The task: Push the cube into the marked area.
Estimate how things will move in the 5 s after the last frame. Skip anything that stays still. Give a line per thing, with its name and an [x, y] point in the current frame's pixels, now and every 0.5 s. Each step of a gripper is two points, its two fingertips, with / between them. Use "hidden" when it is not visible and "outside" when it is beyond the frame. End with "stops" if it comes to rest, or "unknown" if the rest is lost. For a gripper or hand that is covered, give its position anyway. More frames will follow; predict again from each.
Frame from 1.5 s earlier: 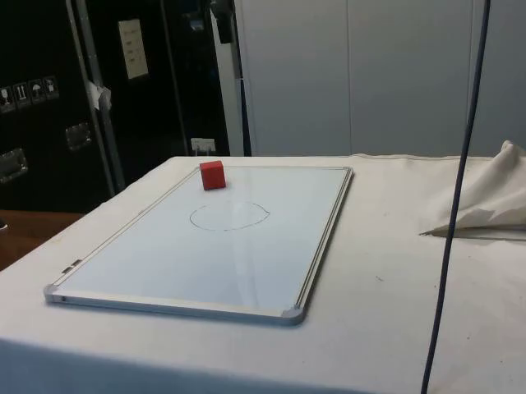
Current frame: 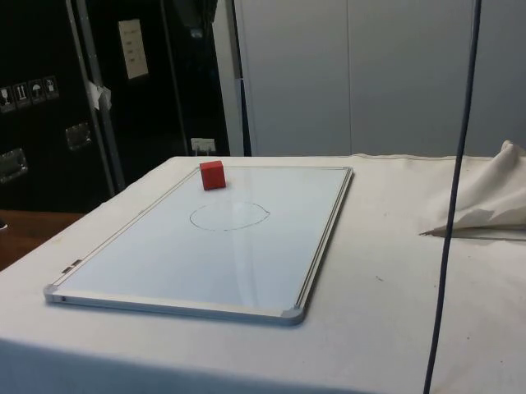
red cube: [213, 176] [213, 176] [213, 176] [213, 176] [213, 176] [213, 176] [213, 176] [213, 177] [212, 180] [212, 184] [211, 189]
robot gripper: [198, 40]/[197, 39] [186, 66]/[186, 64] [186, 94]/[186, 92] [187, 113]/[187, 110] [192, 126]/[192, 124] [200, 139]/[200, 136] [204, 150]/[203, 148] [206, 159]/[205, 157] [208, 166]/[207, 163] [209, 172]/[208, 169] [209, 176]/[208, 174]

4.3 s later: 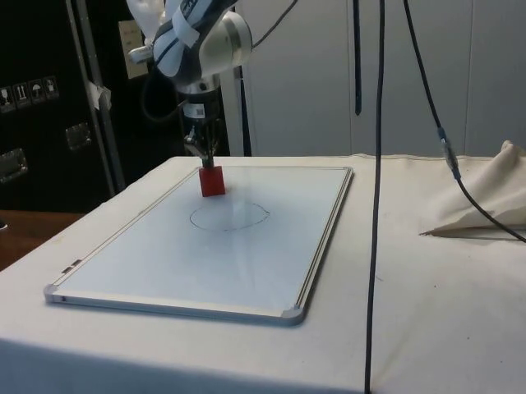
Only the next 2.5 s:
red cube: [212, 181] [211, 187] [210, 192] [205, 200] [211, 201] [216, 202]
robot gripper: [209, 170]/[208, 167] [209, 174]/[208, 172] [209, 180]/[208, 177] [194, 190]/[193, 188] [195, 184]/[194, 182] [196, 178]/[195, 176]

